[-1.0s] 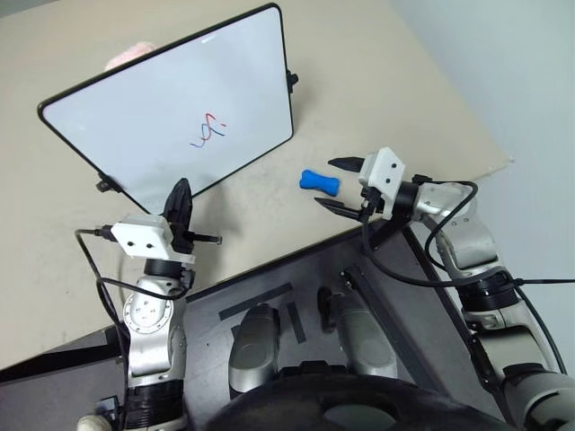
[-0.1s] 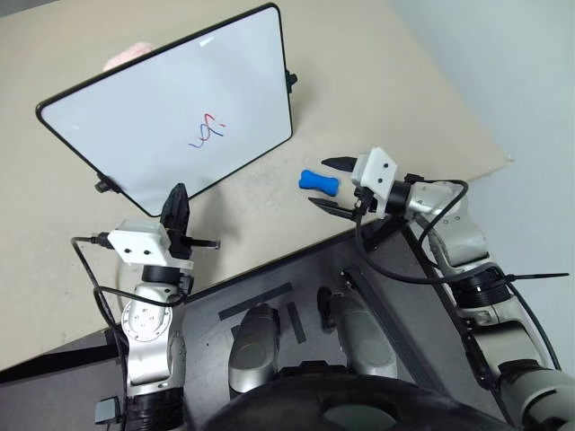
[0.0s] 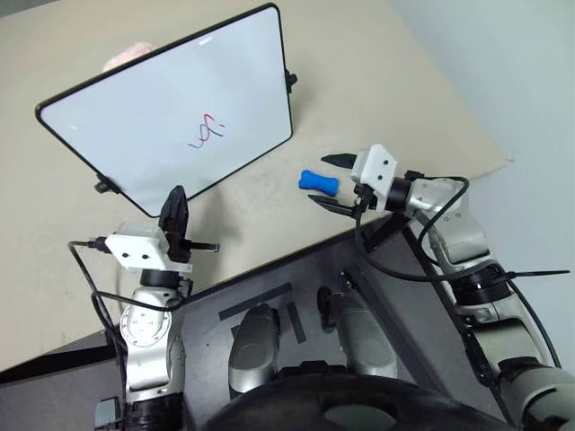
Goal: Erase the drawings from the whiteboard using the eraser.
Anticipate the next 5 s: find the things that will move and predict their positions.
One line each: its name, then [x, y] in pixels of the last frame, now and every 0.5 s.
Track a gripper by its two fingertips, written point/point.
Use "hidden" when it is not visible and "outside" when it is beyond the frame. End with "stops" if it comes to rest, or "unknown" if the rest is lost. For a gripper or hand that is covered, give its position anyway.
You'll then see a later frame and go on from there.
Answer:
blue bone-shaped eraser: [319, 182] [319, 182] [319, 182] [291, 160] [235, 129] [213, 118] [210, 102] [215, 125] [215, 127] [213, 148] [204, 149]
black-framed whiteboard: [178, 110] [178, 110] [178, 110] [176, 110] [173, 110] [170, 109] stops
left gripper: [181, 185]/[178, 188] [184, 189]/[181, 192] [189, 185]/[185, 188] [193, 183]/[189, 186] stops
right gripper: [321, 159]/[308, 196] [325, 157]/[312, 189] [322, 169]/[315, 189] [290, 153]/[290, 165] [233, 118]/[238, 131] [212, 106]/[219, 120] [210, 89]/[217, 105] [216, 112]/[222, 127] [215, 114]/[222, 129] [213, 136]/[219, 151] [206, 136]/[211, 151]

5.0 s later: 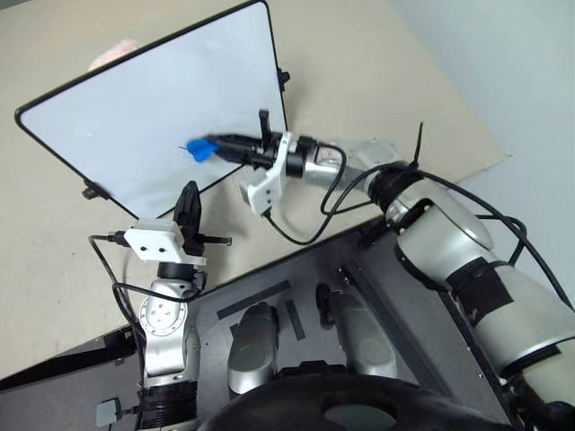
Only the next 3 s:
blue bone-shaped eraser: [204, 149] [195, 125] [202, 150] [200, 149] [199, 162] [189, 138] [192, 159]
right gripper: [206, 136]/[211, 151] [197, 111]/[203, 127] [203, 137]/[210, 151] [201, 137]/[209, 152] [199, 148]/[207, 163] [190, 124]/[197, 140] [193, 146]/[200, 161]

